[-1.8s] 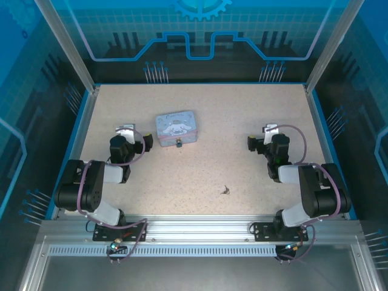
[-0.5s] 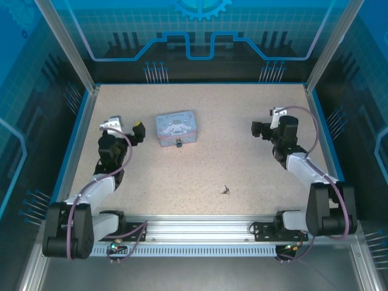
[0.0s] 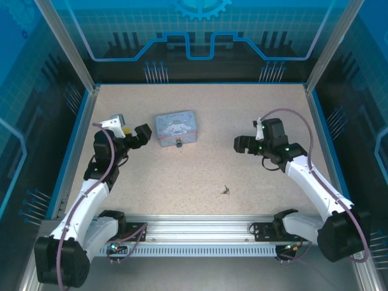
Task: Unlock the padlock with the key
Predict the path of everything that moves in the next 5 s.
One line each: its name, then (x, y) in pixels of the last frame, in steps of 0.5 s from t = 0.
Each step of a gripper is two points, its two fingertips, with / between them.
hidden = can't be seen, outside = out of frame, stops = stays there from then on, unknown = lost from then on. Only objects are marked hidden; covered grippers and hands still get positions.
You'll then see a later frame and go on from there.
light blue tin box: (176, 129) (176, 129) (176, 129) (189, 131) (195, 132) stops
small padlock: (179, 144) (179, 144) (179, 144) (191, 146) (196, 147) stops
small keys on a ring: (226, 191) (226, 191) (226, 191) (226, 191) (226, 191) (226, 191) (224, 184) (221, 172) (214, 149) (204, 135) (196, 130)
robot's left gripper: (129, 130)/(147, 125) (142, 133)/(158, 126) (152, 124)/(166, 116) (172, 129)/(186, 121) (160, 127)/(175, 118) (153, 129)/(169, 120) (152, 128)/(168, 120) (150, 124)/(167, 117) (174, 116)/(182, 118) (195, 120)/(197, 124) (197, 121)/(198, 124)
robot's right gripper: (238, 143)/(257, 144) (225, 173)/(245, 174) (226, 179)/(247, 180) (227, 180)/(248, 182) (226, 187)/(237, 187) (225, 189)/(232, 189) (225, 190)/(229, 190) (223, 183)/(223, 183) (217, 141)/(217, 141) (201, 129)/(201, 129) (198, 129)/(198, 129)

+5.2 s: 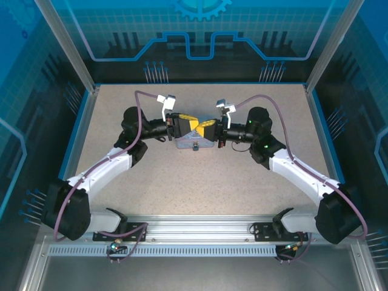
small keys on a ring: (196, 130) (195, 129) (197, 126) (197, 126) (196, 125) (203, 128) (215, 134) (222, 136) (210, 125) (197, 125) (200, 126)
robot's left gripper: (198, 121)/(198, 123) (198, 122)/(198, 122) (197, 119)/(197, 119) (197, 119)/(197, 119) (197, 118)/(197, 118) (195, 118)/(198, 121) (178, 124)/(187, 130) (183, 151)/(196, 153) (186, 151)/(199, 151) (187, 150)/(199, 150) (189, 150)/(201, 148)
robot's right gripper: (197, 128)/(197, 128) (197, 128)/(197, 128) (200, 132)/(202, 127) (196, 130)/(197, 125) (196, 127)/(197, 126) (198, 127)/(198, 127) (220, 135)/(220, 135) (224, 142)/(224, 142) (211, 127)/(211, 127) (199, 128)/(199, 128) (203, 129)/(203, 129)

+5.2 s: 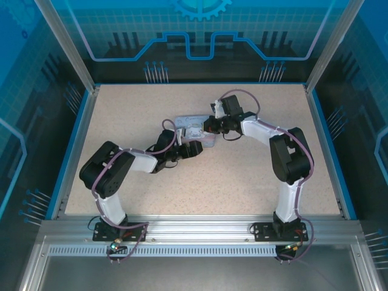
small keys on a ring: (201, 126) (200, 126) (200, 126) (199, 126) (199, 126) (199, 126) (199, 126) (205, 128) (213, 142) (210, 149) (208, 146)
robot's left gripper: (189, 150)/(202, 147) (193, 147)/(205, 145) (199, 148)/(208, 147) (199, 146)/(204, 145) (195, 149)/(203, 147) (197, 146)/(202, 145) (198, 148)/(201, 147) (199, 145)/(199, 144) (197, 139)/(197, 139) stops
robot's right gripper: (204, 129)/(204, 129) (203, 129)/(203, 129) (203, 130)/(203, 130) (202, 130)/(202, 130) (202, 130)/(202, 130) (202, 130)/(202, 130) (201, 130)/(201, 130) (205, 131)/(205, 131) (215, 147)/(215, 147) (212, 152)/(212, 152) (209, 146)/(209, 146)

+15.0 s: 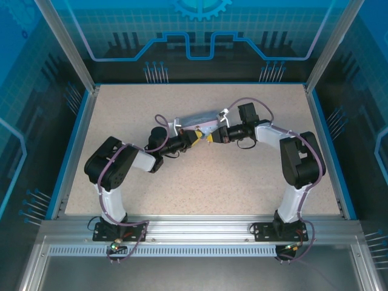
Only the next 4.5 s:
robot's right gripper: (208, 139)/(208, 139) (209, 139)/(209, 139) (209, 138)/(209, 138) (208, 138)/(208, 138) (207, 137)/(207, 137) (207, 136)/(207, 136) (206, 136)/(206, 136) (205, 136)/(205, 136) (207, 140)/(210, 140) (215, 142)/(218, 144)

